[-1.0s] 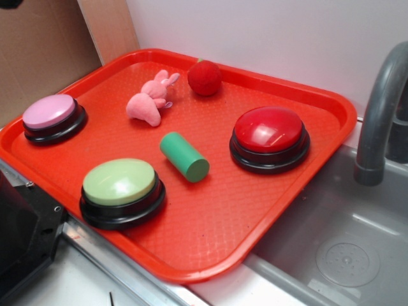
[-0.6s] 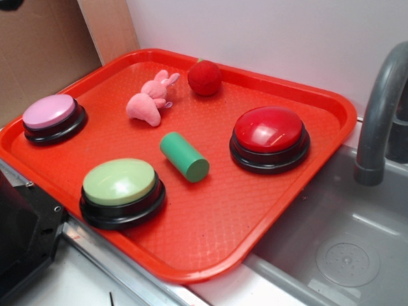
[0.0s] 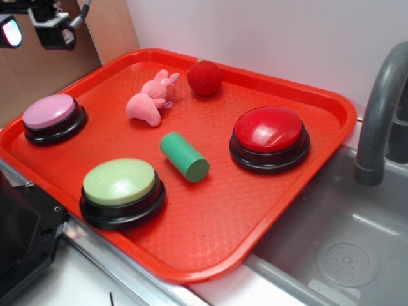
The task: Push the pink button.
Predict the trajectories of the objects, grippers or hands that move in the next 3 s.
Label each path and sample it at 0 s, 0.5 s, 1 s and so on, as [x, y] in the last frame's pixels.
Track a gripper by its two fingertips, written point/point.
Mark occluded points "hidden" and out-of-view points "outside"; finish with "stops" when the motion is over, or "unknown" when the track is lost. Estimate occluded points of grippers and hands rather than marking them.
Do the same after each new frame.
robot's right gripper: [17, 47]/[62, 49] [14, 85]/[63, 77] [17, 102]/[63, 94] [32, 108]/[76, 99] [31, 109]/[76, 103] [21, 100]/[68, 94] [14, 81]/[63, 76]

